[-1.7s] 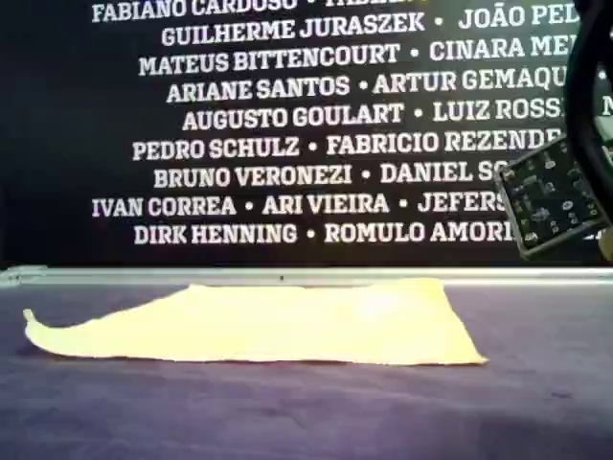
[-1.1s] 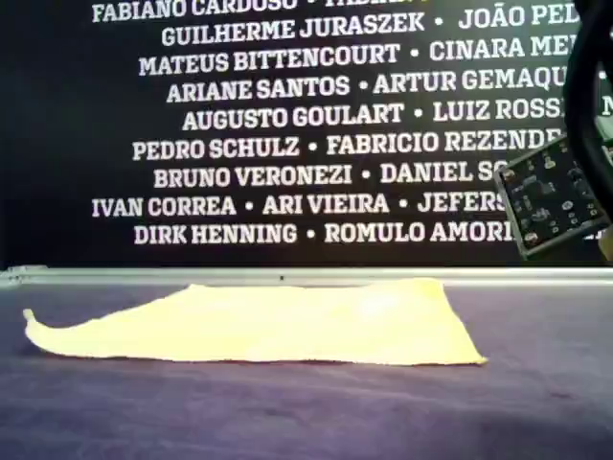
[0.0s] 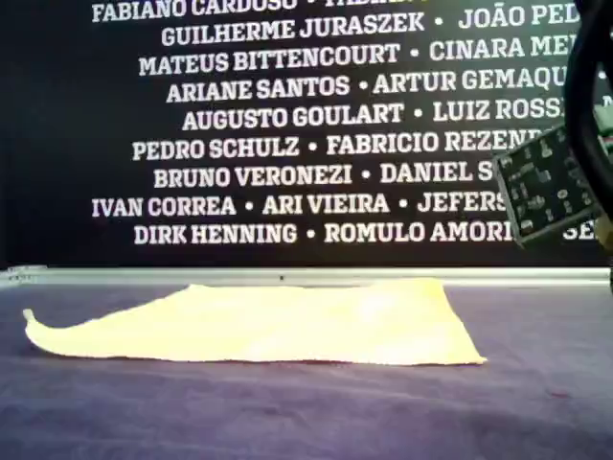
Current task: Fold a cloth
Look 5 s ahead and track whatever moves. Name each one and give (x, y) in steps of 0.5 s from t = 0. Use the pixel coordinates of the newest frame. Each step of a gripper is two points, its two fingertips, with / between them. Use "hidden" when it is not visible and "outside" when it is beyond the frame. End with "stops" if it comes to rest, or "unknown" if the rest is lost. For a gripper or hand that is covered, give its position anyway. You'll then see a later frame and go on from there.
left gripper: outside outside outside outside outside (19, 348)/(57, 312) (37, 350)/(73, 317) (49, 352)/(84, 319) (51, 351)/(86, 318) (55, 351)/(80, 324) (54, 351)/(65, 336)
right gripper: (582, 255)/(567, 234) (585, 234)/(567, 209) (539, 223)/(522, 192) (506, 266)/(489, 227) (501, 334)/(484, 293) (489, 370)/(474, 332) (468, 366)/(455, 334) (454, 365)/(440, 335) (447, 365)/(432, 337) (441, 362)/(432, 342) (440, 354)/(436, 339)

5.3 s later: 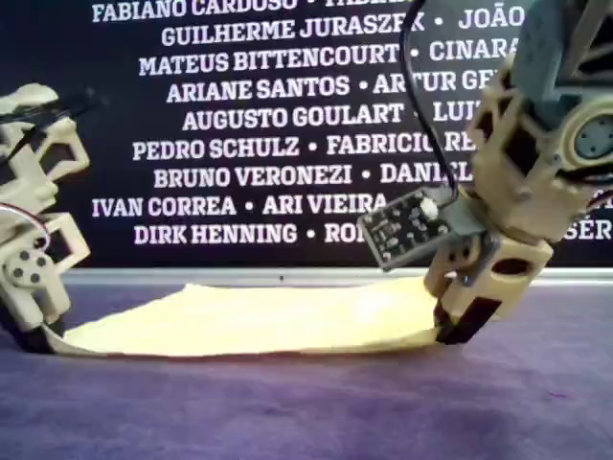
yellow cloth: (276, 319) (239, 317) (239, 299) (249, 289) (258, 288) (264, 288) (268, 290) (265, 299) (263, 307) stops
left gripper: (51, 351)/(61, 335) outside (53, 267)/(58, 263) (90, 273)/(96, 268) (125, 275)/(131, 270) (141, 271)/(148, 266) (152, 270)/(159, 263) (142, 282)/(151, 258) (134, 291)/(144, 255) outside outside
right gripper: (441, 341)/(437, 327) (451, 321)/(447, 306) (441, 266)/(436, 256) (420, 248)/(415, 241) (403, 251)/(398, 246) (394, 252)/(390, 246) (387, 253)/(383, 246) (388, 258)/(380, 247) (399, 234)/(388, 220) (450, 94)/(439, 82) (492, 45)/(479, 25)

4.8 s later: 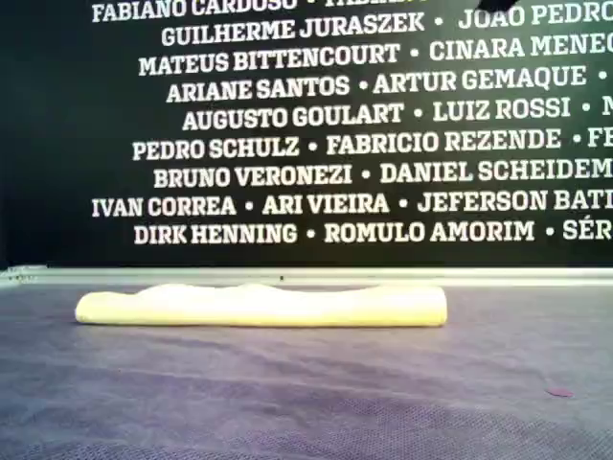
left gripper: outside outside outside outside outside (57, 306)/(84, 254) (82, 314)/(107, 266) (107, 322)/(130, 278) (117, 325)/(136, 288) (117, 324)/(130, 296) (121, 318)/(130, 296)
right gripper: (481, 10)/(469, 0) (510, 99)/(493, 61) (510, 143)/(493, 107) (507, 145)/(491, 105) (467, 229)/(453, 191) (427, 312)/(415, 277) (419, 315)/(408, 281) (411, 318)/(401, 285) (408, 320)/(400, 291) (407, 321)/(401, 300) (406, 321)/(402, 303)

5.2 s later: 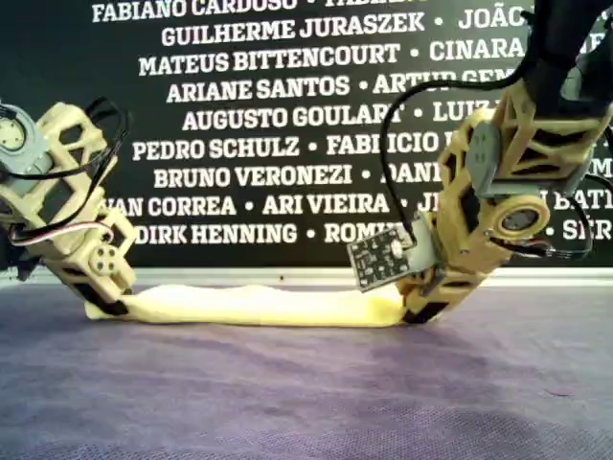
yellow cloth: (265, 306) (273, 283) (267, 302) (261, 321) (247, 332) (257, 338) stops
left gripper: (125, 313)/(131, 294) (117, 264)/(121, 251) (78, 292)/(85, 276) (39, 321)/(49, 300) (13, 351)/(26, 326) outside outside outside outside outside outside
right gripper: (405, 321)/(401, 303) (413, 278)/(411, 266) (427, 298)/(424, 281) (442, 317)/(438, 295) (444, 349)/(441, 322) (460, 278)/(449, 239) (471, 240)/(461, 196) (475, 268)/(462, 224) (480, 329)/(462, 283) (475, 373)/(454, 324) (462, 374)/(442, 330)

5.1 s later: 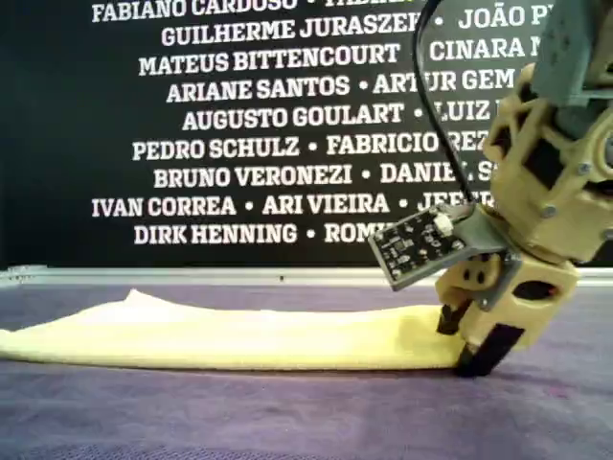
yellow cloth: (257, 337) (257, 337) (255, 336) (242, 327) (214, 315) (184, 309) (151, 321) (149, 329) (145, 329) stops
right gripper: (459, 374)/(440, 332) (453, 370)/(438, 333) (446, 357)/(443, 329) (398, 295)/(393, 276) (262, 255)/(258, 240) (133, 230)/(131, 218) (52, 269)/(50, 257) (59, 283)/(51, 265) (102, 190)/(86, 156) (326, 153)/(306, 119) (472, 44)/(462, 4)

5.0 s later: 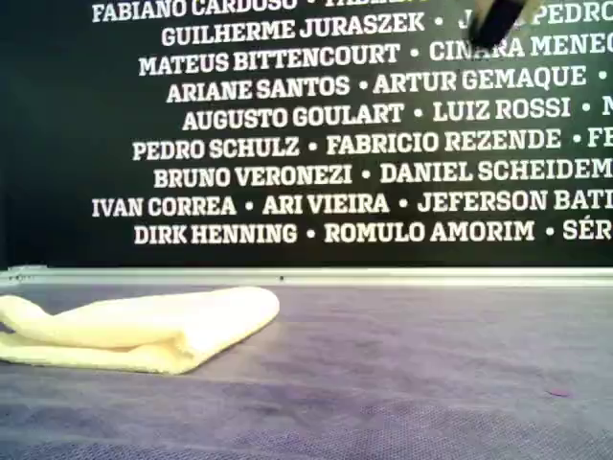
right gripper: (472, 44)/(462, 4) outside outside (575, 135)/(558, 97) (589, 192)/(572, 160) (592, 221)/(575, 195) (595, 251)/(578, 230) (594, 263)/(578, 244) stops

